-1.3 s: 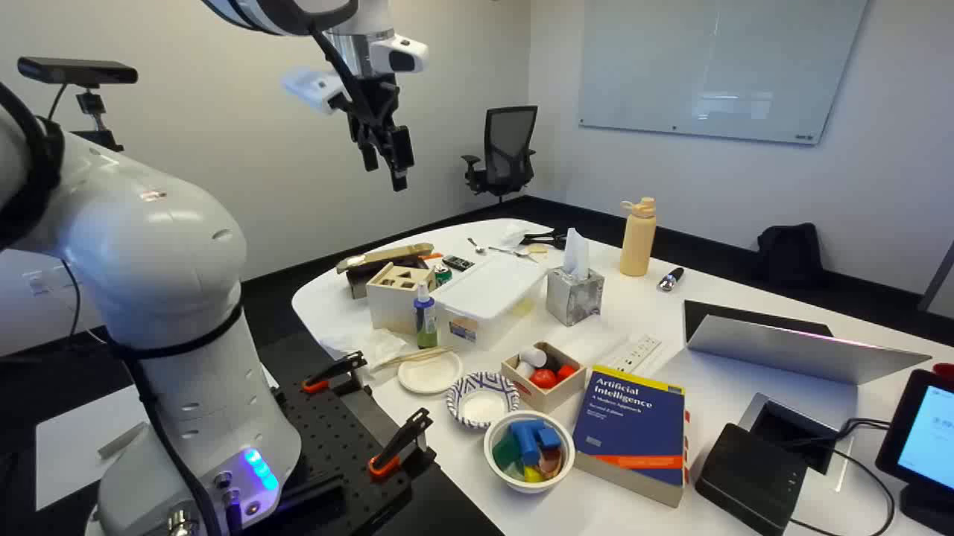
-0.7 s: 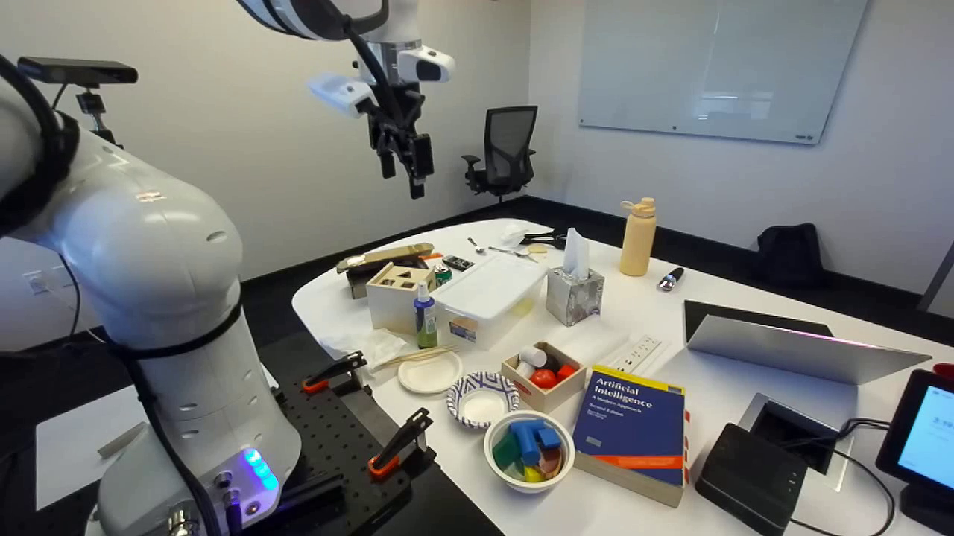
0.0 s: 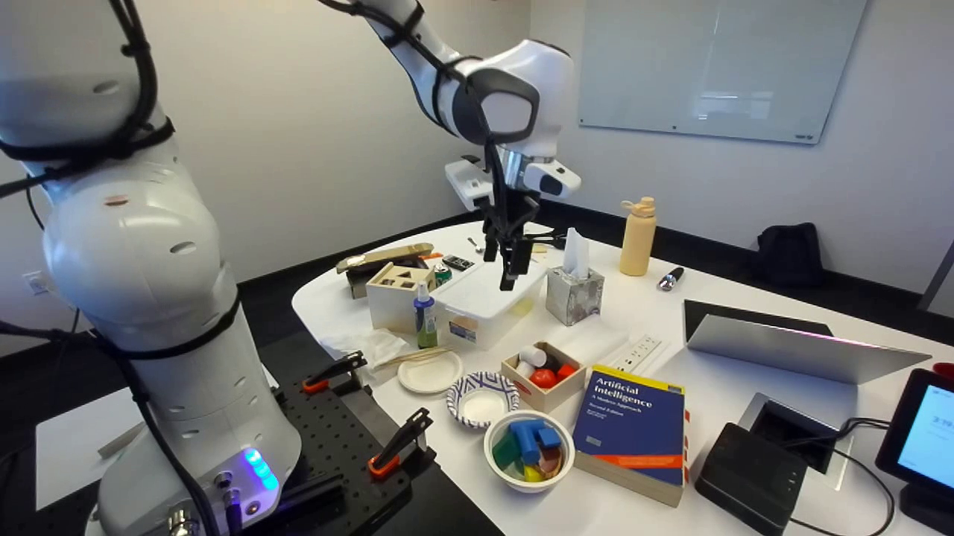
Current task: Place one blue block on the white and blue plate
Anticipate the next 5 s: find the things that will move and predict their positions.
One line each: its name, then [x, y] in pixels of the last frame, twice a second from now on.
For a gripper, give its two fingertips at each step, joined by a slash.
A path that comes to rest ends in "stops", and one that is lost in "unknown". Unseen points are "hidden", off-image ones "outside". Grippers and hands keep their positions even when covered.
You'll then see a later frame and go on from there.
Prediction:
blue block: [525, 441] [525, 441] [525, 441] [525, 441] [525, 441] [525, 441] [526, 440] [534, 426] [524, 402] [497, 382] [495, 390]
gripper: [506, 287]/[489, 261] [529, 357]/[516, 327] [537, 411]/[521, 375] [533, 441]/[518, 402] [527, 453]/[513, 414] [536, 455]/[522, 416] [533, 460]/[521, 426] [539, 454]/[529, 426] [542, 413]/[526, 389] [494, 391]/[478, 370] [495, 390]/[471, 362]

